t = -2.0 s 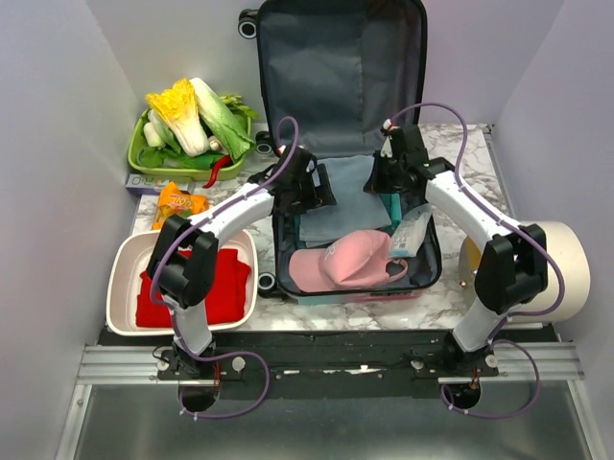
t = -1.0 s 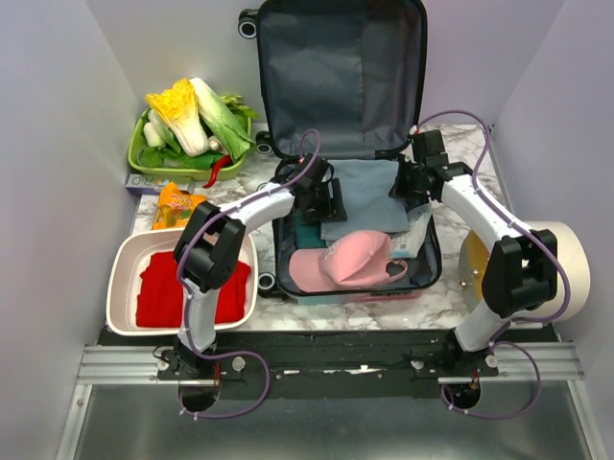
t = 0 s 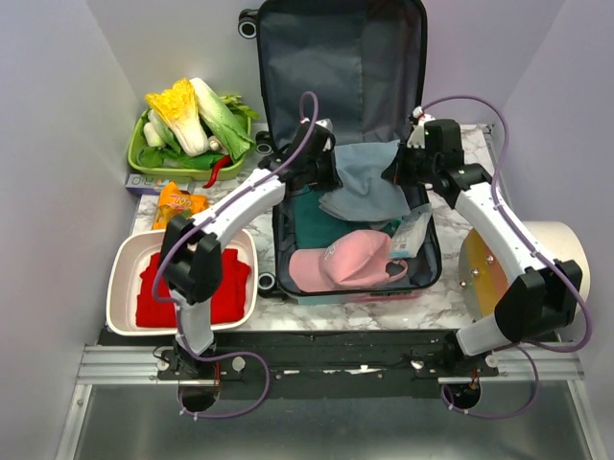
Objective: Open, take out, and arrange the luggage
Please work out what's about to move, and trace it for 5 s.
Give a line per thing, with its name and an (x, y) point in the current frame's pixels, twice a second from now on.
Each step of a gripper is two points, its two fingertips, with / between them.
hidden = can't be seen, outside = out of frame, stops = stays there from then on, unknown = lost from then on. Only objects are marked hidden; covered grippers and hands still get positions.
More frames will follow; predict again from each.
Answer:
blue-grey folded cloth: (366, 181) (294, 163) (235, 228) (200, 274) (202, 284) stops
robot's left gripper: (341, 185)/(341, 185) (273, 176)/(273, 176) (176, 217)/(176, 217) (170, 272)/(171, 272) (155, 288)/(180, 259) (174, 306)/(192, 276) (170, 308)/(185, 278) (167, 289)/(182, 260) (178, 222)/(197, 193) (282, 198)/(311, 186) (296, 210)/(325, 201)
robot's right gripper: (384, 175)/(384, 175) (305, 160)/(305, 160) (196, 216)/(196, 216) (215, 270)/(215, 270) (221, 277)/(236, 272) (204, 273)/(226, 254) (214, 299)/(225, 276) (221, 302)/(230, 275) (284, 177)/(310, 159) (363, 194)/(393, 193) (362, 205)/(390, 203)

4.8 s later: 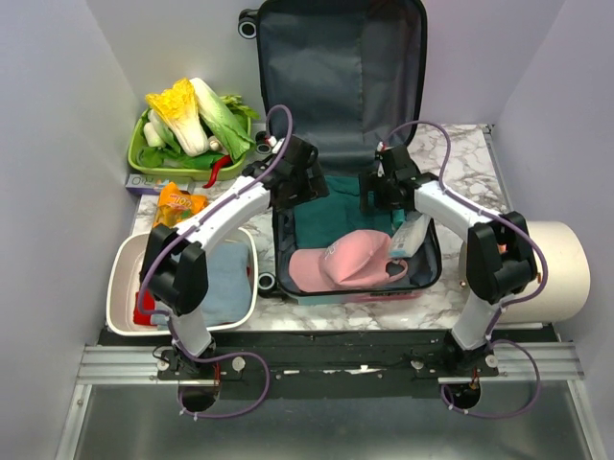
dark teal folded shorts: (343, 212) (343, 212) (342, 212) (340, 212) (349, 206) (350, 206) (347, 198) (339, 185) (283, 209) (225, 262) (203, 280)
robot's left gripper: (295, 204)/(325, 195) (295, 212)/(324, 203) (293, 214)/(322, 205) (291, 218)/(320, 211) (298, 216)/(325, 212) (310, 219)/(322, 217) (331, 193)/(331, 193) (322, 168)/(322, 168) (250, 196)/(250, 196) (175, 257)/(175, 257) (156, 267)/(156, 267)
robot's right gripper: (363, 207)/(392, 204) (364, 208)/(392, 206) (364, 207)/(376, 207) (372, 201)/(372, 201) (383, 195)/(383, 195) (382, 196)/(382, 196) (383, 187)/(383, 187) (373, 171)/(373, 171) (306, 193)/(306, 193) (229, 253)/(229, 253) (216, 268)/(216, 268)

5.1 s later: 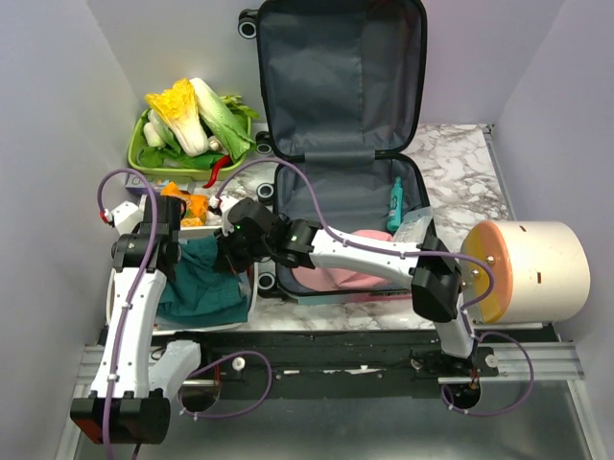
pink baseball cap: (350, 262) (350, 262) (350, 262) (350, 262) (350, 262) (350, 262) (350, 262) (350, 262) (350, 262) (314, 248) (252, 224)
white plastic packet: (410, 236) (410, 236) (410, 236) (410, 236) (410, 236) (410, 236) (410, 236) (408, 237) (406, 238) (391, 240) (366, 242)
robot's left gripper: (155, 268)/(155, 268) (134, 273)/(162, 248) (158, 296)/(177, 264) (158, 296)/(172, 266) (157, 278)/(173, 249) (141, 243)/(161, 211) (292, 217)/(326, 223) (346, 240)/(374, 255) (358, 251)/(362, 253) (342, 229)/(342, 229) (243, 205)/(243, 205)
robot's right gripper: (216, 269)/(216, 269) (214, 273)/(240, 254) (221, 290)/(230, 255) (226, 313)/(225, 279) (214, 314)/(217, 281) (266, 219)/(287, 188) (368, 200)/(399, 193) (411, 190)/(446, 196) stops

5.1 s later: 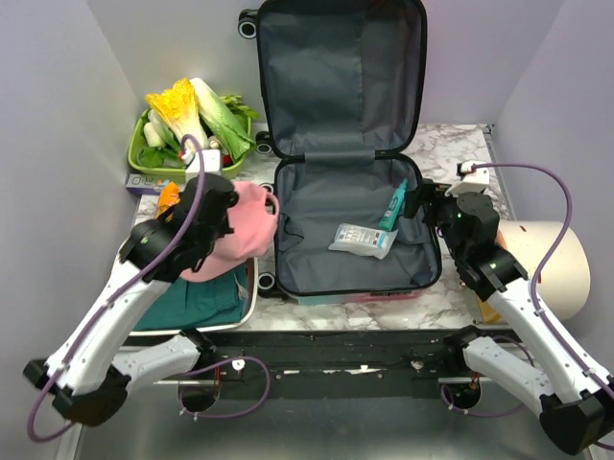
pink baseball cap: (232, 230) (205, 256) (197, 273) (195, 278) (195, 276) (195, 276) (194, 277) (189, 276) (184, 276) stops
robot's left gripper: (219, 213)/(219, 213) (197, 235)/(197, 235) (161, 244)/(197, 255) (182, 225)/(220, 216) (189, 263)/(220, 245) (194, 272)/(212, 259) (191, 267)/(203, 258) (174, 272)/(187, 262) (178, 260)/(210, 242) (244, 192)/(276, 182) (288, 172)/(318, 169)
robot's right gripper: (408, 191)/(443, 195) (388, 197)/(420, 195) (377, 203)/(407, 199) (356, 214)/(384, 201) (286, 247)/(304, 225) (282, 249)/(301, 230) (282, 250)/(301, 230) (279, 252)/(297, 233) (286, 242)/(309, 222) (341, 191)/(372, 182) (385, 192)/(418, 193)

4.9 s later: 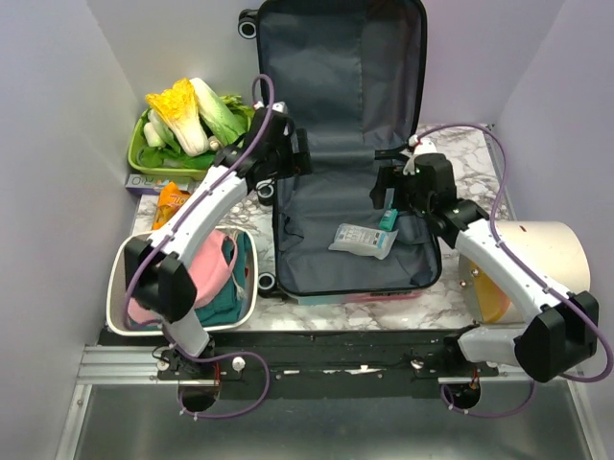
cream rounded drawer organizer: (525, 271) (525, 271) (525, 271) (523, 268) (503, 224) (496, 210) stops
orange organizer drawer: (523, 269) (523, 269) (523, 269) (522, 265) (501, 219) (494, 206) (494, 206) (494, 206) (494, 206) (494, 206) (488, 207)
robot's left gripper: (280, 172)/(311, 168) (304, 167)/(334, 167) (317, 168)/(345, 171) (318, 163)/(346, 169) (322, 161)/(349, 168) (402, 163)/(427, 170) (450, 196)/(473, 206) (446, 205)/(468, 212) (458, 198)/(474, 204) (465, 200)/(476, 205) (463, 205)/(468, 207)
robot's right gripper: (372, 192)/(404, 190) (432, 168)/(467, 175) (536, 211)/(567, 242) (547, 246)/(567, 284) (519, 204)/(541, 233) (530, 163)/(560, 187) (517, 165)/(545, 186) stops

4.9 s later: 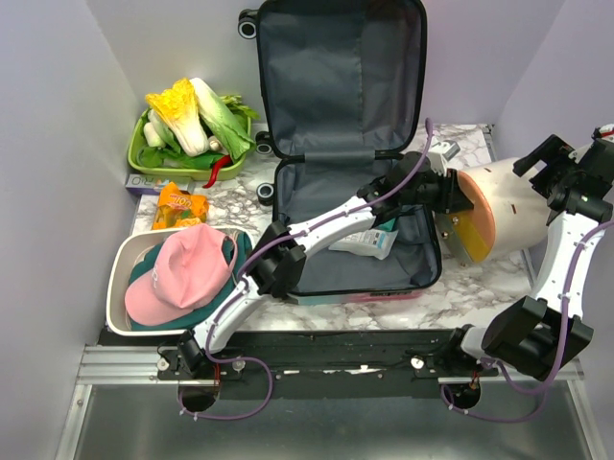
teal spray bottle: (393, 205) (393, 205) (393, 205) (393, 205) (393, 205) (393, 205) (393, 205) (392, 204) (394, 173) (432, 141) (474, 173)
orange organizer drawer: (493, 206) (466, 214) (468, 213) (467, 214) stops
robot's left gripper: (466, 203)/(470, 205) (434, 217)/(439, 220) (437, 213)/(442, 216) (426, 215)/(447, 227) (374, 175)/(400, 183) (382, 186)/(405, 192) (385, 205)/(401, 207) (398, 204)/(398, 204) (389, 176)/(391, 176) (459, 119)/(462, 118) (471, 174)/(475, 173)

